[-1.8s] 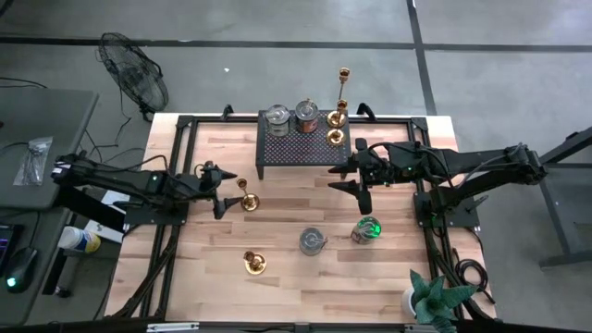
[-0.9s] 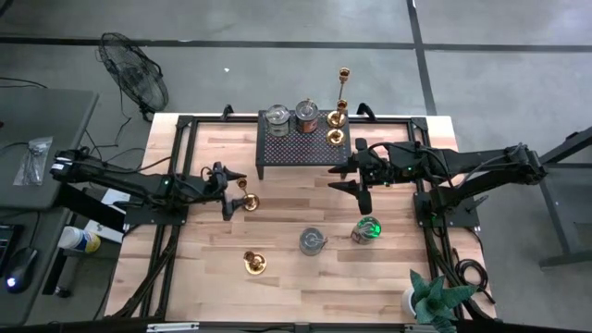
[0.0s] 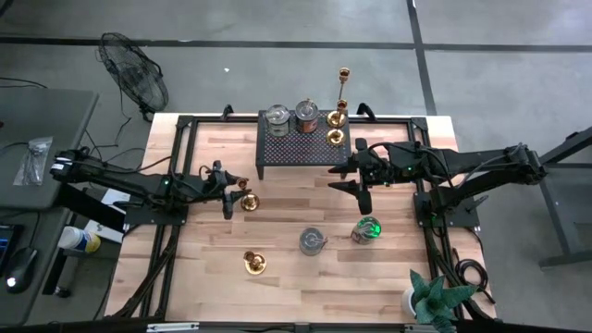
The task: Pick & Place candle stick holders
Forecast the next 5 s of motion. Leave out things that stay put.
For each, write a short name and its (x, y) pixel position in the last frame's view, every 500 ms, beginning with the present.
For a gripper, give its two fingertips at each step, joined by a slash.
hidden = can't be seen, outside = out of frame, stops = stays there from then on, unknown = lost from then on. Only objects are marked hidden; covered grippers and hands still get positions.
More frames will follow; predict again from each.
brass candlestick holder: (248, 195) (248, 195) (248, 195) (249, 191) (260, 185) (279, 167) (298, 142) (312, 133) (320, 134) (322, 135) (324, 137)
robot's left gripper: (249, 180)/(252, 190) (250, 182)/(251, 188) (250, 182)/(251, 187) (251, 178)/(252, 183) (262, 171)/(263, 177) (283, 153)/(285, 159) (307, 122)/(310, 128) (321, 114)/(323, 120) (328, 115)/(331, 120) (327, 114)/(330, 119) (331, 119)/(333, 123)

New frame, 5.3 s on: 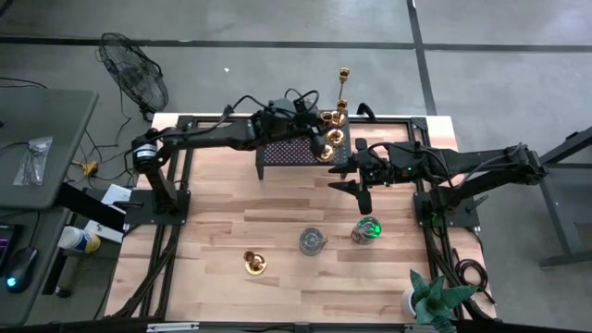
robot's left gripper: (332, 119)/(335, 123) (334, 119)/(337, 124) (334, 121)/(336, 126) (334, 121)/(336, 126) (332, 115)/(338, 126) (330, 113)/(337, 127) (315, 114)/(322, 129) (271, 137)/(277, 151) (244, 162)/(247, 176) (235, 186)/(234, 197) (232, 191)/(232, 196)

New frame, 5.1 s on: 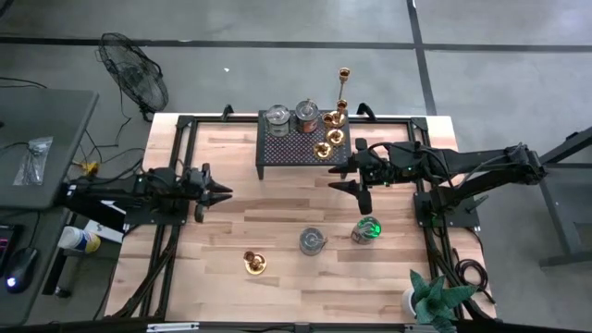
robot's right gripper: (329, 184)/(329, 173) (329, 184)/(329, 173) (329, 184)/(329, 173) (329, 184)/(329, 173) (329, 184)/(329, 173) (329, 187)/(329, 175) (338, 202)/(337, 190) (360, 201)/(365, 193) (385, 210)/(393, 205) (392, 237)/(398, 228) (385, 244)/(389, 228)

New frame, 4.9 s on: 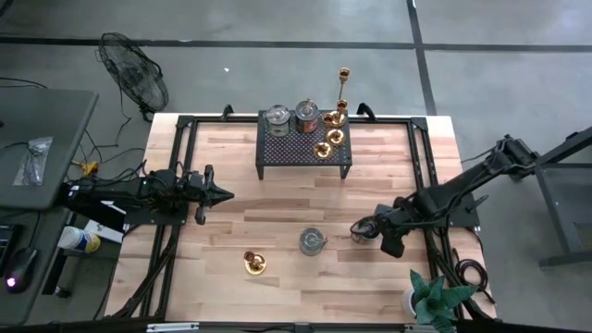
lidded glass jar with label: (366, 230) (365, 231) (349, 234) (327, 228) (305, 218) (284, 212) (275, 208) stops
lidded glass jar: (312, 241) (312, 241) (312, 241) (310, 242) (308, 244) (308, 244) (308, 244) (308, 244) (306, 244) (299, 241) (281, 231)
robot's right gripper: (385, 244)/(390, 227) (377, 244)/(379, 226) (359, 244)/(360, 226) (334, 237)/(335, 220) (313, 227)/(314, 209) (292, 220)/(293, 202) (285, 217)/(287, 199) (318, 223)/(319, 205) (330, 250)/(326, 231) (311, 252)/(310, 234) (288, 237)/(289, 219)

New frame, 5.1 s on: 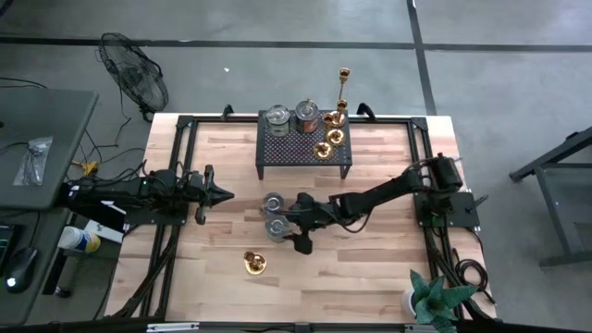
lidded glass jar: (278, 228) (268, 225) stops
robot's left gripper: (234, 196)/(234, 196) (234, 196)/(234, 196) (234, 196)/(234, 196) (234, 196)/(234, 196) (234, 196)/(234, 196) (233, 195)/(233, 195) (233, 197)/(233, 197) (232, 200)/(232, 200) (232, 202)/(231, 206) (237, 198)/(235, 210) (240, 199)/(237, 213)
robot's right gripper: (285, 237)/(286, 219) (274, 234)/(275, 215) (292, 243)/(294, 224) (321, 238)/(321, 219) (330, 235)/(329, 216) stops

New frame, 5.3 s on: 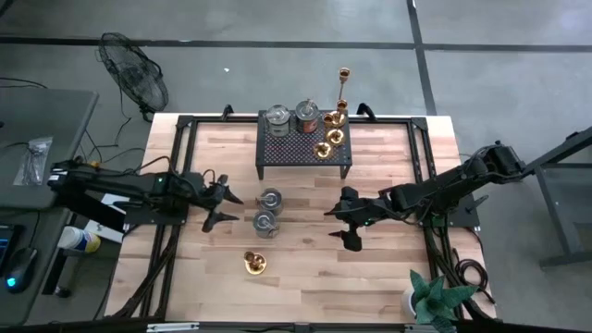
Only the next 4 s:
robot's right gripper: (330, 234)/(329, 215) (330, 234)/(329, 215) (330, 234)/(329, 215) (330, 234)/(330, 215) (330, 234)/(329, 215) (326, 226)/(325, 208) (335, 212)/(335, 195) (346, 207)/(345, 190) (349, 209)/(349, 192)

